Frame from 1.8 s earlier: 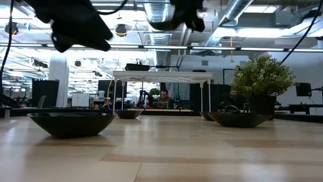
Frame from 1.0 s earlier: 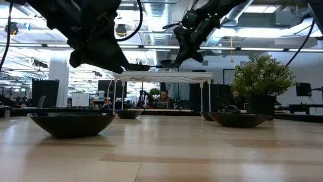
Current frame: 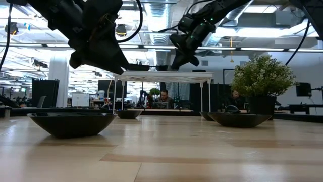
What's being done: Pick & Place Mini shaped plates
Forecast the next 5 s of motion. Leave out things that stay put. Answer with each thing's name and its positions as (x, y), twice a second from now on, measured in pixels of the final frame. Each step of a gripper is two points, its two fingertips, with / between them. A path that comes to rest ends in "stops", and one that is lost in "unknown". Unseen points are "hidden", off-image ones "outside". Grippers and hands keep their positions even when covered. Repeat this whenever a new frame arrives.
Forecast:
small black plate: (240, 120) (240, 120) (240, 120) (240, 120) (240, 120) (240, 120) (240, 120) (240, 120) (240, 120) (234, 120) (227, 121)
robot's left gripper: (122, 84)/(127, 79) (122, 84)/(127, 79) (122, 83)/(127, 78) (120, 83)/(125, 78) (115, 82)/(120, 75) (103, 91)/(109, 83) (105, 89)/(110, 81) (106, 87)/(112, 79) stops
robot's right gripper: (171, 69)/(171, 69) (170, 68)/(171, 69) (172, 69)/(175, 72) (176, 35)/(178, 38) (203, 3)/(205, 7) outside/(237, 0) (240, 64)/(243, 72) (238, 87)/(242, 91) (244, 112)/(248, 114) (244, 124)/(248, 127) (237, 118)/(241, 122)

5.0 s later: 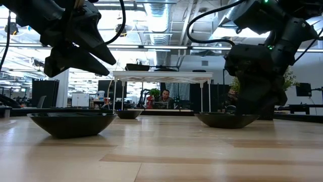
small black plate: (227, 121) (229, 120) (220, 117) (211, 104) (203, 90) (202, 98) (204, 112) (203, 120) stops
robot's left gripper: (108, 86)/(113, 77) (108, 86)/(113, 77) (108, 86)/(113, 77) (110, 83)/(116, 74) (127, 75)/(133, 65) (127, 76)/(133, 65) (128, 73)/(134, 62) (129, 71)/(135, 59) (149, 61)/(154, 48) (166, 62)/(171, 49) (173, 78)/(179, 65)
robot's right gripper: (237, 118)/(241, 122) (236, 118)/(240, 121) (235, 117)/(235, 117) (202, 82)/(202, 82) (208, 85)/(208, 85) (229, 105)/(229, 105) (227, 122)/(229, 125) (215, 95)/(226, 107) (217, 56)/(224, 67) (225, 8)/(226, 21) (225, 2)/(226, 15)

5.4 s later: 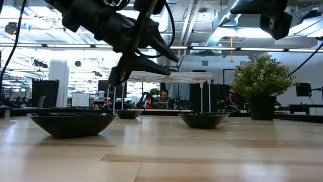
robot's left gripper: (169, 85)/(176, 74) (171, 97)/(178, 88) (171, 114)/(178, 106) (180, 123)/(189, 113) (178, 126)/(187, 117) (182, 119)/(191, 109) (177, 102)/(185, 95) (174, 117)/(183, 109) (173, 118)/(184, 107) (171, 132)/(183, 122) (175, 131)/(186, 119)
robot's right gripper: outside/(232, 10) outside/(235, 7) outside/(236, 7) stops

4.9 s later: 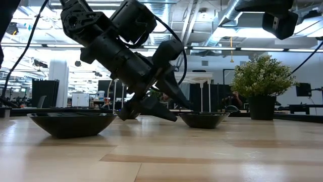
small black plate: (203, 120) (203, 120) (210, 121) (214, 121) (217, 118) (215, 100) (181, 55) (157, 37) (168, 38) (170, 55) (168, 60)
robot's left gripper: (175, 131)/(186, 120) (175, 131)/(186, 119) (186, 135)/(198, 123) (187, 134)/(196, 126) (190, 132)/(194, 128) (194, 116)/(195, 116) (164, 72)/(164, 72) (147, 49)/(147, 48) (156, 43)/(156, 43) (160, 66)/(160, 66) (157, 67)/(157, 67)
robot's right gripper: outside/(238, 7) outside/(238, 7) outside/(238, 7) outside/(238, 7) outside/(238, 7) outside/(238, 7) outside/(237, 6) outside/(227, 12) (204, 27)/(206, 33) (208, 42)/(210, 46) (209, 44)/(211, 48)

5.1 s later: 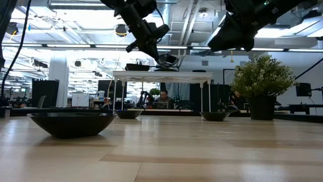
small black plate: (167, 61) (166, 63) (166, 68) stops
small black plate: (215, 116) (215, 116) (215, 116) (215, 116) (215, 116) (215, 116) (214, 116) (213, 116) (211, 116) (207, 116) (211, 118)
robot's left gripper: (157, 67)/(157, 67) (158, 67)/(158, 67) (156, 67)/(160, 65) (148, 38)/(152, 33) (122, 47)/(125, 40) (121, 58)/(124, 50) stops
robot's right gripper: (209, 44)/(211, 48) (209, 44)/(211, 48) (209, 44)/(211, 48) (210, 45)/(212, 49) (211, 50)/(213, 53) (220, 81)/(223, 84) (218, 110)/(219, 108) (216, 122)/(217, 119) (212, 118)/(214, 117) (208, 118)/(208, 118) (219, 119)/(219, 119)

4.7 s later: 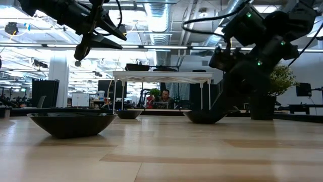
small black plate: (205, 117) (213, 116) (204, 95) (177, 43) (166, 28) (167, 44) (167, 59) (168, 65) (168, 69) stops
robot's left gripper: (122, 56)/(126, 49) (122, 56)/(126, 49) (120, 52)/(123, 43) (114, 47)/(116, 38) (118, 56)/(120, 49) (114, 30)/(113, 22) (112, 29)/(111, 22) (112, 29)/(111, 23) (111, 32)/(110, 26) (110, 33)/(110, 26) (109, 37)/(108, 30)
robot's right gripper: (208, 117)/(208, 117) (234, 121)/(234, 121) (216, 77)/(216, 77) (175, 27)/(175, 27) (161, 18)/(161, 18) (160, 39)/(160, 39) (156, 55)/(156, 55) (160, 64)/(160, 64) (159, 64)/(162, 64) (159, 58)/(161, 57) (153, 20)/(155, 20)

